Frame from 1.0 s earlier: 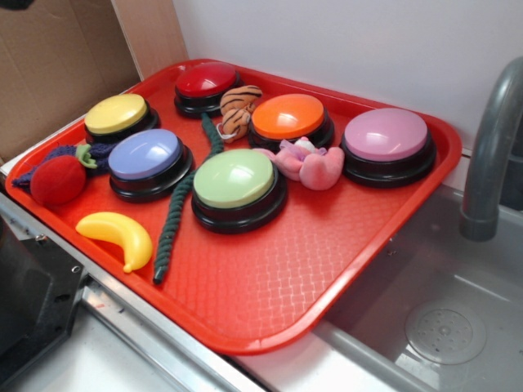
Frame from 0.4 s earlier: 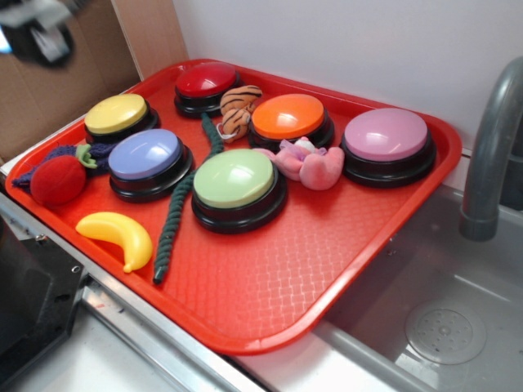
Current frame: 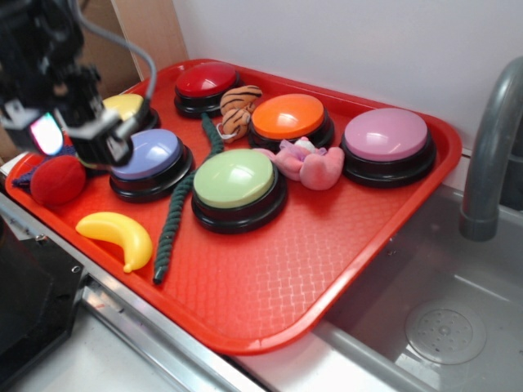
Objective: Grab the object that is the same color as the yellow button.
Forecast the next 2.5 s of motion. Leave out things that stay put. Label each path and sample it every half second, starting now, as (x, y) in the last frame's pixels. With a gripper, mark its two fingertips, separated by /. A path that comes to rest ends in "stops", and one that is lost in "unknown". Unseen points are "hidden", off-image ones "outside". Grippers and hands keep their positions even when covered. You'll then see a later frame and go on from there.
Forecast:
yellow toy banana: (120, 234) (122, 234) (128, 232) (125, 220) (109, 158) (120, 53)
robot's right gripper: (60, 145)/(114, 153) (95, 218)/(150, 223) (126, 247)/(181, 253) (134, 252)/(173, 256) (126, 183)/(164, 188) (144, 57)/(175, 69)

